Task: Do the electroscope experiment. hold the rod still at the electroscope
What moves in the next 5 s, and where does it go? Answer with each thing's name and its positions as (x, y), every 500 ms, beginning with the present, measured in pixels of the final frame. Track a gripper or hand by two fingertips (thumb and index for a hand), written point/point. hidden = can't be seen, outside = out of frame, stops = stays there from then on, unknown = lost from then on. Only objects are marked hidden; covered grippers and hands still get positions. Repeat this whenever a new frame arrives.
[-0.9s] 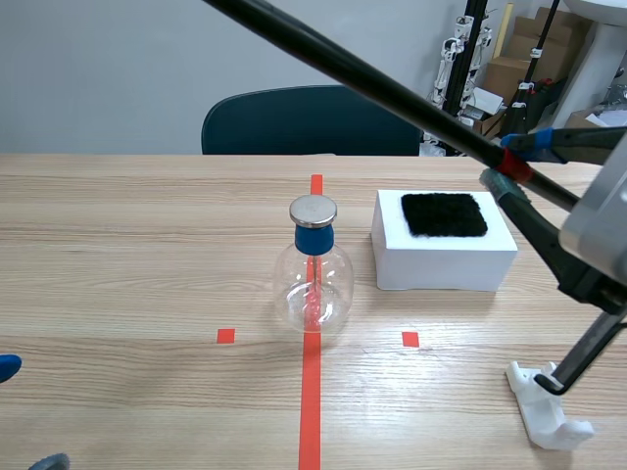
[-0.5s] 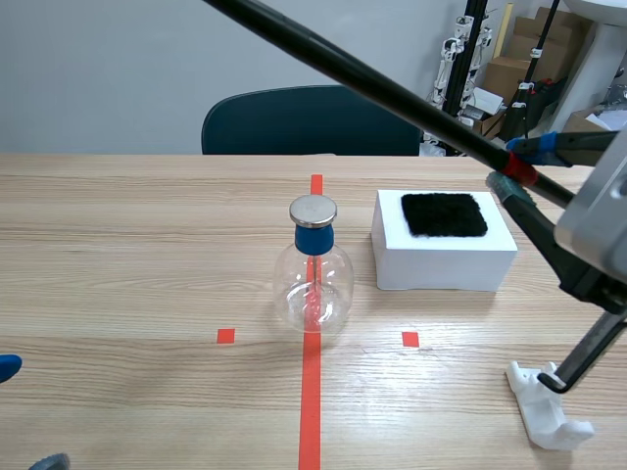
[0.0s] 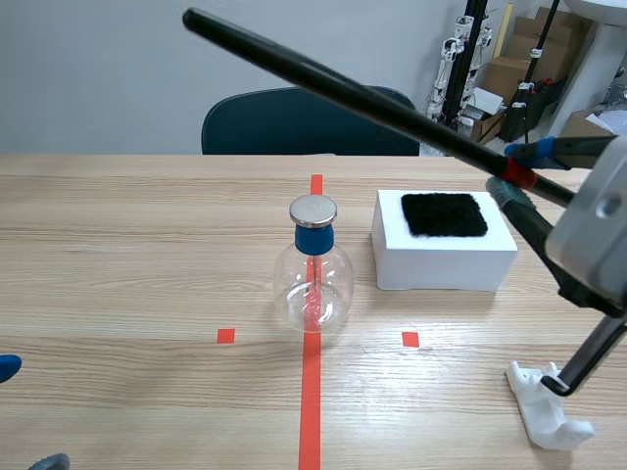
black rod with red band: (421, 127) (456, 99) (494, 64) (484, 70) (464, 97) (468, 102) stops
right gripper: (507, 151)/(491, 183) (549, 114)/(532, 143) (571, 52)/(562, 80) (530, 47)/(528, 74) (480, 77)/(484, 102) (480, 83)/(485, 106) stops
human hand: outside (165, 22)/(157, 29) (164, 8)/(157, 18) (169, 1)/(159, 14) (186, 3)/(177, 13) (260, 12)/(251, 27) (270, 144)/(287, 140) (268, 210)/(302, 199) (257, 217)/(305, 213) outside outside

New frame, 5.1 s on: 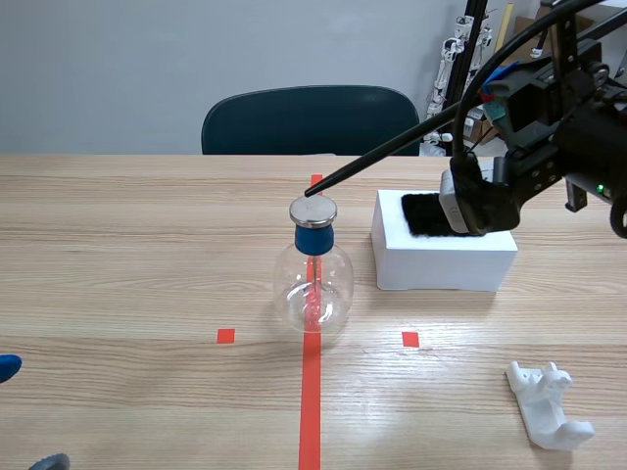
black rod with red band: (470, 104) (470, 105) (470, 105) (474, 109) (495, 87) (513, 134) (481, 215) (429, 270) (418, 266) (415, 265) (422, 267)
right gripper: (484, 85)/(488, 108) (484, 85)/(488, 108) (484, 85)/(488, 108) (487, 89)/(491, 112) (558, 48)/(560, 79) (613, 108)/(614, 146) (590, 219)/(584, 258) (539, 296)/(524, 331) (531, 291)/(516, 328) (529, 290)/(514, 327) (534, 291)/(519, 328)

